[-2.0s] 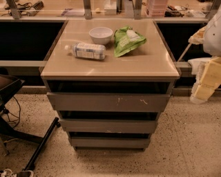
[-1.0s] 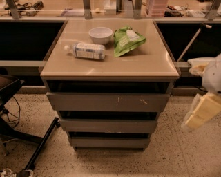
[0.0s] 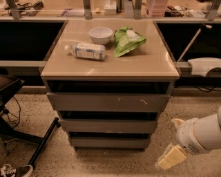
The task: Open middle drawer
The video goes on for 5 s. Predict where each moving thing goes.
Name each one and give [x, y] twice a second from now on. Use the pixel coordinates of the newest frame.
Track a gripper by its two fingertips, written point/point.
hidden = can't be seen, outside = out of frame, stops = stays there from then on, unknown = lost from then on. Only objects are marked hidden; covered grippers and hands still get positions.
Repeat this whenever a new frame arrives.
robot gripper: [157, 167]/[172, 120] [151, 166]/[167, 122] [129, 169]/[144, 132] [124, 167]/[139, 132] [124, 164]/[141, 130] [129, 166]/[146, 132] [130, 165]/[147, 132] [127, 162]/[143, 128] [122, 156]/[135, 124] [119, 151]/[131, 119] [120, 145]/[133, 115]

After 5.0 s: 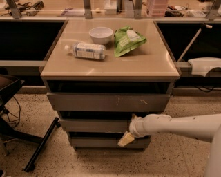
robot gripper: [120, 145]/[133, 115] [120, 138]/[133, 111] [120, 136]/[133, 110] [121, 135]/[135, 111] [121, 137]/[134, 111] [126, 141]/[137, 112] [125, 140]/[138, 113] [122, 141]/[137, 114] [124, 137]/[137, 115] [125, 132]/[135, 117] [127, 130]/[132, 121]

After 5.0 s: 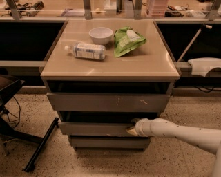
gray drawer: [108, 124] [108, 125] [108, 126] [108, 129] [108, 130] [108, 131] [108, 132] [108, 134] [107, 136] [107, 136] [107, 138]
robot gripper: [127, 130]/[132, 121] [127, 132]/[132, 123] [127, 134]/[131, 125] [127, 141]/[131, 131] [127, 141]/[131, 132] [127, 143]/[131, 134] [127, 145]/[131, 137] [128, 151]/[131, 143] [129, 153]/[132, 144] [129, 155]/[132, 145] [128, 157]/[132, 148]

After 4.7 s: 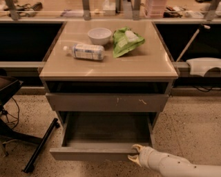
gray drawer: [107, 137] [107, 138] [108, 138] [108, 139] [107, 141] [107, 143] [107, 144] stops
robot gripper: [128, 156]/[132, 147] [128, 158]/[133, 148] [128, 158]/[133, 149] [129, 161]/[133, 151] [129, 165]/[133, 154] [130, 167]/[134, 157] [131, 170]/[135, 160] [131, 172]/[135, 162] [132, 172]/[136, 162] [131, 173]/[136, 162] [131, 176]/[136, 161]

